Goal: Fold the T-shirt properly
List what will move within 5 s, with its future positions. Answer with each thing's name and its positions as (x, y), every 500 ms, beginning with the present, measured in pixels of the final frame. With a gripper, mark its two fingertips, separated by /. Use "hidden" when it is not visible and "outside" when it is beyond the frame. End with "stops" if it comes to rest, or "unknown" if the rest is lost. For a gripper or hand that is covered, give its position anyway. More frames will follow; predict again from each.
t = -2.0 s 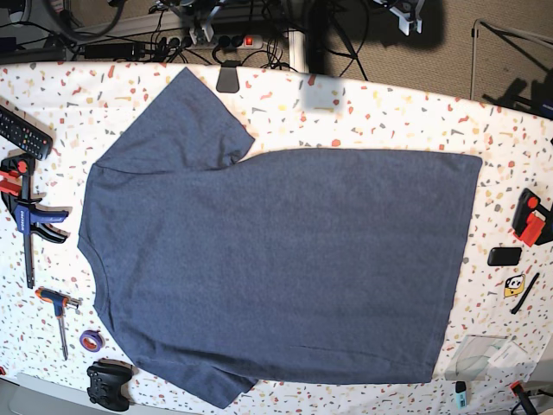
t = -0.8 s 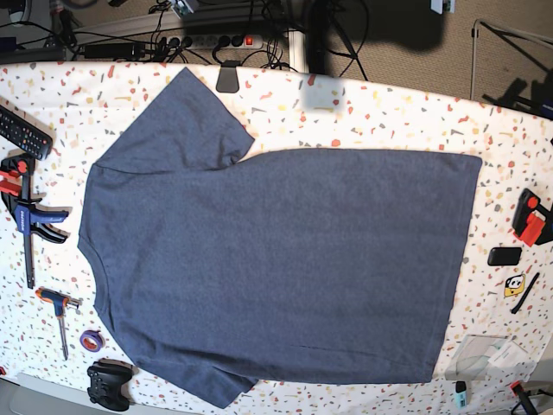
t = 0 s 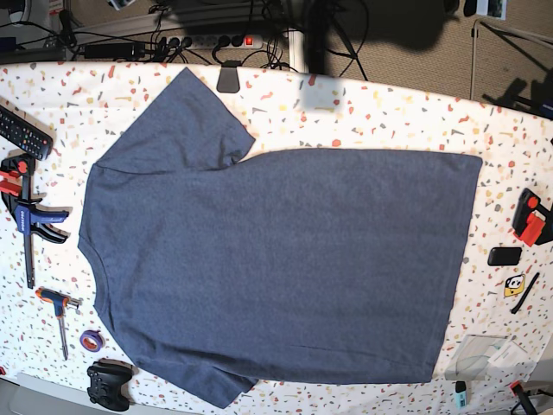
robot's left gripper: (462, 13)/(446, 9) (486, 76)/(469, 68) (487, 148)/(471, 132) (453, 165)/(443, 147) (474, 177)/(465, 159) (463, 185)/(454, 167) (457, 175)/(453, 166) (453, 165)/(452, 164) (451, 165)/(451, 164) stops
robot's right gripper: outside (142, 35)/(138, 39) (123, 65)/(118, 69) (123, 69)/(118, 73) (124, 71)/(120, 75) (124, 71)/(119, 75) (122, 67)/(117, 71) (122, 92)/(96, 121) (151, 94)/(135, 123) (165, 113)/(151, 142) (145, 130)/(145, 130)

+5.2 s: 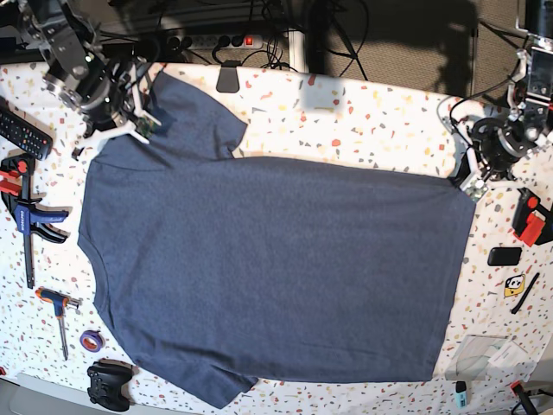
blue T-shirt: (260, 258) (263, 222) (260, 207) (260, 225) (263, 246) (264, 253) stops
robot's left gripper: (451, 162)/(450, 161) (460, 117)/(459, 116) (458, 111)/(457, 109) (472, 149)/(470, 148) (470, 187)/(469, 186) (474, 194)/(473, 193) (474, 205)/(471, 203) (488, 215)/(471, 205) (496, 237)/(477, 230) (486, 249)/(468, 245) (466, 219)/(449, 217)
robot's right gripper: (137, 127)/(137, 127) (130, 87)/(129, 87) (131, 62)/(131, 62) (135, 137)/(134, 138) (133, 185)/(133, 185) (135, 214)/(134, 215) (135, 214)/(134, 215) (132, 224)/(117, 234) (141, 227)/(126, 237) (142, 221)/(126, 231) (157, 186)/(142, 195)

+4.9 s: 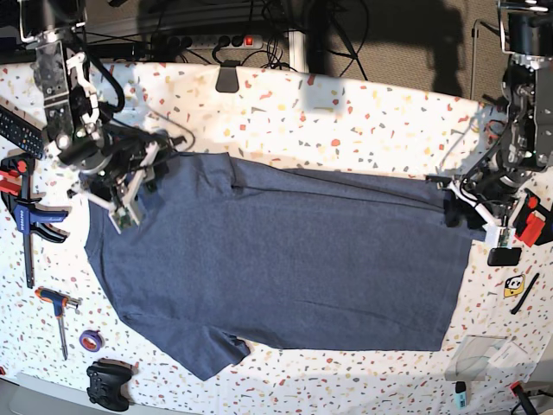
blue T-shirt: (264, 254) (264, 254) (265, 252) (266, 242) (252, 197) (253, 190) (258, 192) stops
robot's left gripper: (464, 225)/(446, 223) (467, 207)/(450, 205) (457, 200)/(457, 200) (453, 168)/(452, 168) (436, 121)/(436, 121) (438, 115)/(437, 115) (502, 191)/(492, 188) (510, 220)/(494, 217) (461, 276)/(447, 275) (456, 295)/(443, 295) (461, 277)/(448, 276)
robot's right gripper: (157, 198)/(142, 207) (133, 203)/(128, 204) (136, 183)/(136, 183) (142, 154)/(142, 154) (111, 108)/(111, 108) (102, 103)/(101, 103) (93, 167)/(93, 167) (99, 181)/(86, 185) (103, 171)/(90, 175) (104, 168)/(91, 171) (104, 160)/(91, 164)

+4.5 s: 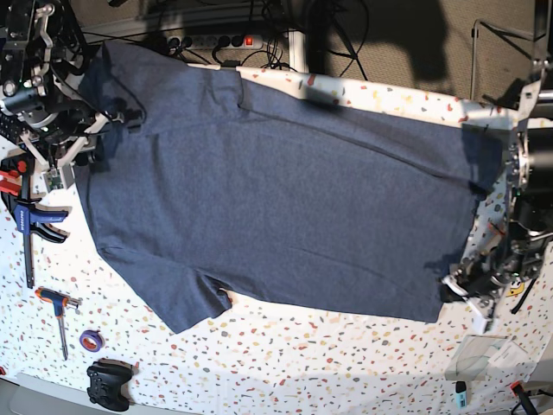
robot's left gripper: (456, 295)/(443, 295) (461, 277)/(448, 276) (450, 260)/(437, 259) (468, 250)/(456, 251) (481, 240)/(480, 241) (496, 267)/(496, 267) (471, 258)/(470, 258) (489, 269)/(488, 269) (491, 198)/(490, 198) (451, 154)/(450, 154) (446, 117)/(445, 116)
robot's right gripper: (104, 168)/(91, 171) (104, 160)/(91, 164) (115, 164)/(112, 165) (115, 169)/(112, 170) (122, 170)/(122, 170) (132, 167)/(132, 167) (127, 169)/(127, 169) (126, 170)/(126, 170) (131, 155)/(131, 155) (150, 134)/(150, 134) (125, 135)/(125, 135)

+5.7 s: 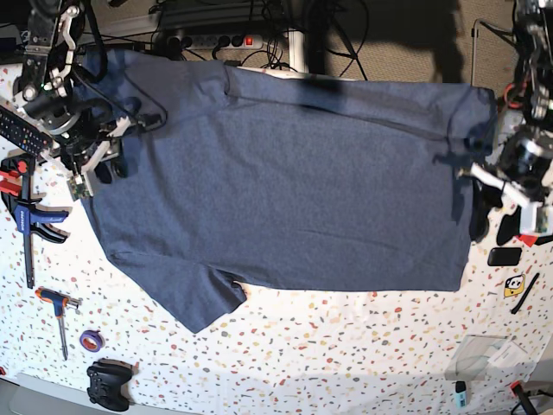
blue T-shirt: (273, 176) (273, 176) (273, 176) (273, 176) (273, 176) (273, 176) (273, 176) (272, 177) (270, 187) (264, 192) (262, 175)
robot's left gripper: (496, 234)/(474, 230) (482, 275)/(466, 279) (473, 268)/(457, 271) (439, 268)/(433, 268) (440, 272)/(439, 272) (436, 274)/(435, 274) (436, 274)/(435, 274) (436, 275)/(435, 275) (440, 296)/(439, 296) (431, 289)/(430, 290) (443, 268)/(442, 268)
robot's right gripper: (128, 181)/(117, 186) (135, 178)/(118, 185) (135, 175)/(118, 182) (135, 174)/(118, 181) (129, 232)/(112, 237) (132, 288)/(109, 293) (128, 259)/(107, 266) (120, 268)/(119, 268) (110, 276)/(109, 277) (115, 284)/(114, 284) (108, 255)/(107, 256)

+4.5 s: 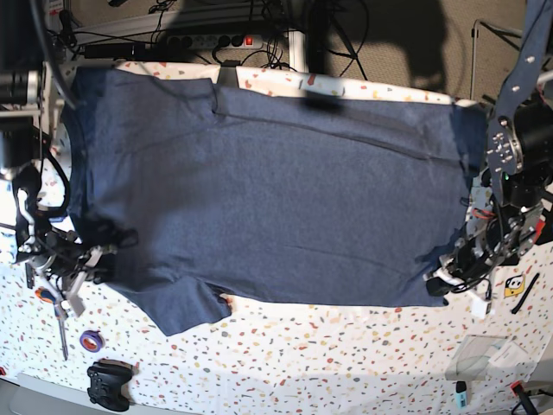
blue T-shirt: (264, 192) (262, 175) (260, 159) (259, 150) (257, 147) (257, 144) (257, 144) (257, 144) (257, 144) (275, 147) (298, 152)
robot's left gripper: (431, 289)/(430, 290) (443, 268)/(442, 268) (447, 221)/(446, 220) (461, 193)/(459, 193) (470, 196)/(449, 191) (478, 208)/(454, 203) (476, 202)/(453, 197) (492, 182)/(470, 181) (475, 164)/(461, 168) (456, 158)/(455, 158) (501, 190)/(500, 191)
robot's right gripper: (115, 284)/(114, 284) (108, 255)/(107, 256) (96, 211)/(94, 211) (76, 174)/(74, 175) (88, 162)/(65, 170) (82, 193)/(61, 198) (100, 202)/(81, 206) (100, 196)/(80, 200) stops

